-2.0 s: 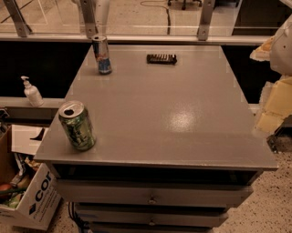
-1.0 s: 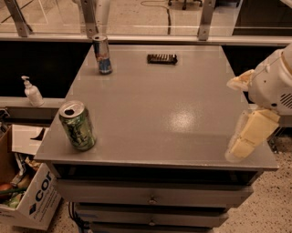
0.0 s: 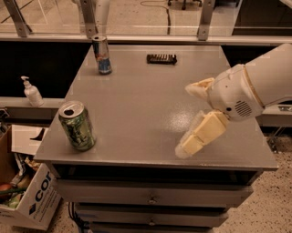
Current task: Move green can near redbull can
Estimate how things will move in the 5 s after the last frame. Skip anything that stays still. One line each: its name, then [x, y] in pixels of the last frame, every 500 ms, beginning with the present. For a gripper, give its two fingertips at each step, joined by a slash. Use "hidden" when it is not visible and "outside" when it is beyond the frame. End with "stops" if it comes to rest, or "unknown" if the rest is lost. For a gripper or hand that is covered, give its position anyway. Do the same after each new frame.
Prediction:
green soda can: [77, 126] [77, 126] [77, 126] [77, 126] [77, 126] [77, 126] [77, 126] [77, 126] [77, 126] [81, 124] [96, 115]
white robot gripper with yellow fingers: [180, 154]/[186, 88] [167, 152]/[176, 87] [162, 154]/[172, 88] [148, 152]/[164, 91] [134, 151]/[156, 93] [117, 147]/[145, 93] [95, 138]/[126, 85] [71, 145]/[103, 91] [57, 149]/[85, 101] [64, 135]/[84, 109] [81, 123]/[101, 101]

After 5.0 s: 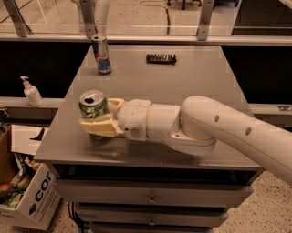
green soda can: [96, 115] [103, 106] [111, 97] [117, 87] [121, 76] [125, 66] [126, 63] [126, 62] [125, 60] [124, 59] [123, 58]
white robot gripper with yellow fingers: [81, 123]/[101, 101] [89, 113]/[109, 93] [97, 103]/[116, 84] [103, 93]/[122, 75] [108, 82]/[126, 66] [113, 72]/[130, 56] [115, 68]/[130, 52] [114, 67]/[130, 53] [113, 63]/[129, 51] [112, 61]/[127, 50] [110, 60]/[125, 49]

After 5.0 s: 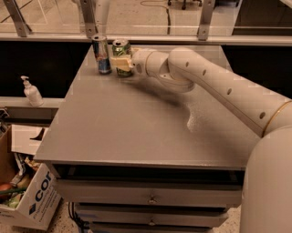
white robot gripper with yellow fingers: [110, 60]/[125, 49] [110, 59]/[125, 48] [110, 59]/[125, 48] [110, 59]/[125, 48] [110, 59]/[125, 48] [108, 63]/[134, 47] [106, 67]/[142, 46] [118, 69]/[151, 45] [130, 71]/[160, 44] [138, 73]/[169, 46] [146, 75]/[179, 48]

